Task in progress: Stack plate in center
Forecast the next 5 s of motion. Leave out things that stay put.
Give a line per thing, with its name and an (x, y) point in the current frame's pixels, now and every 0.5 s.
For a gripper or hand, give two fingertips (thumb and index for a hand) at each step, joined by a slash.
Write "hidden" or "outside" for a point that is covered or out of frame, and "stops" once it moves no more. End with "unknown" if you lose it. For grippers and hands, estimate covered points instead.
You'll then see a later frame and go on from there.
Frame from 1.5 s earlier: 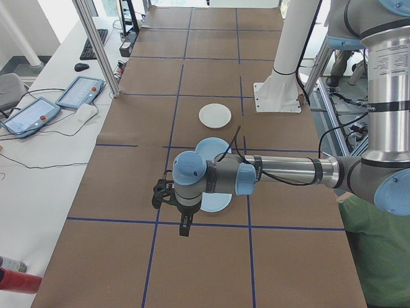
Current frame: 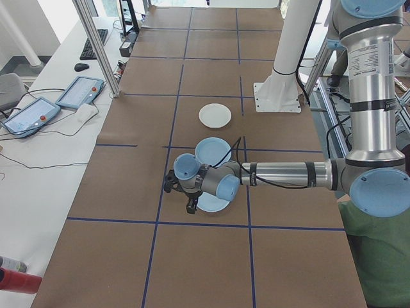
light blue plate: (213, 194) (212, 193) (212, 192) (211, 188) (206, 177) (201, 165) (200, 155) (207, 149) (210, 150) (212, 151) (213, 152)
robot gripper: (190, 213)/(193, 209) (195, 215)/(198, 209) (199, 218)/(202, 210) (201, 216)/(204, 208) (198, 206)/(201, 198) (195, 195)/(198, 187) (195, 183)/(197, 175) (200, 172)/(202, 164) (202, 170)/(204, 163) (205, 168)/(207, 161) (206, 159)/(208, 153)

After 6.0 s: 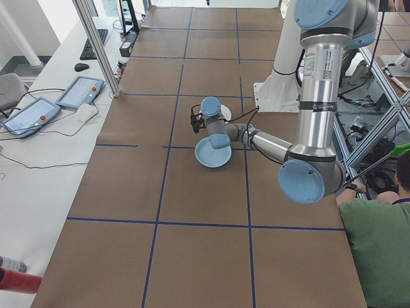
white plate: (215, 116) (215, 116) (215, 116) (215, 116) (215, 116) (215, 114) (215, 111) (216, 126) (216, 139) (214, 148) (214, 149)
robot gripper: (209, 131)/(211, 125) (210, 129)/(212, 123) (212, 127)/(213, 122) (212, 127)/(213, 123) (212, 127)/(213, 123) (211, 126)/(213, 122) (210, 125)/(211, 121) (209, 142)/(210, 137) (207, 157)/(209, 152) (206, 167)/(208, 161) (204, 168)/(207, 162)
human hand: (361, 191)/(366, 190) (364, 194)/(369, 196) (366, 195)/(371, 198) (367, 195)/(372, 198) (367, 196)/(372, 198) (367, 196)/(372, 198) (366, 196)/(372, 197) outside outside outside outside

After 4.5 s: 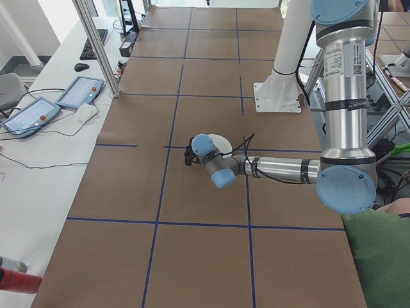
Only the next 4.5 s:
robot gripper: (206, 167)/(208, 161) (204, 168)/(207, 162) (201, 175)/(204, 168) (195, 190)/(198, 184) (190, 206)/(193, 200) (176, 221)/(179, 217) (169, 229)/(173, 224) (172, 230)/(175, 225) (175, 231)/(178, 226) (176, 232)/(178, 227)

